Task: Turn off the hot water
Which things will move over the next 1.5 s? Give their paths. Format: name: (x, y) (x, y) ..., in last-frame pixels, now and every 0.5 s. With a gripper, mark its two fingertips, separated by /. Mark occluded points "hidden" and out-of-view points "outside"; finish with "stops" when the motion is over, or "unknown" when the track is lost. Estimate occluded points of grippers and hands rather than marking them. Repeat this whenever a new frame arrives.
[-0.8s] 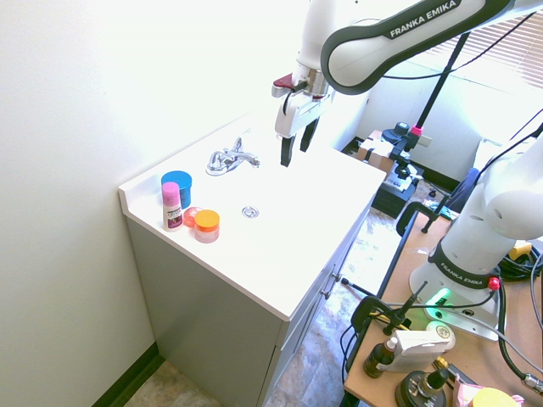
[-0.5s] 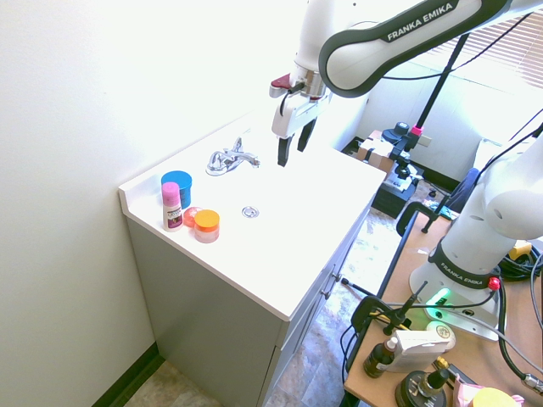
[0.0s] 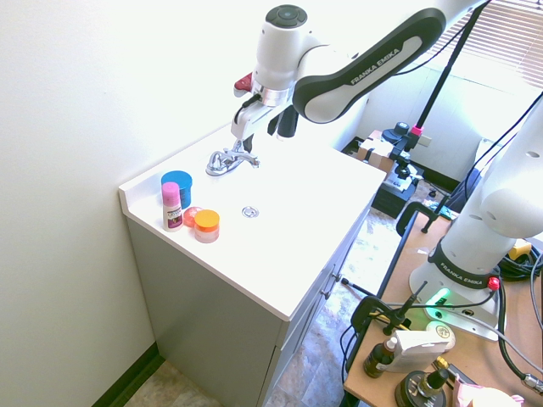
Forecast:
robot gripper: (249, 153)/(270, 134) (234, 159)/(255, 140) (226, 161)/(247, 142) (219, 162)/(240, 143)

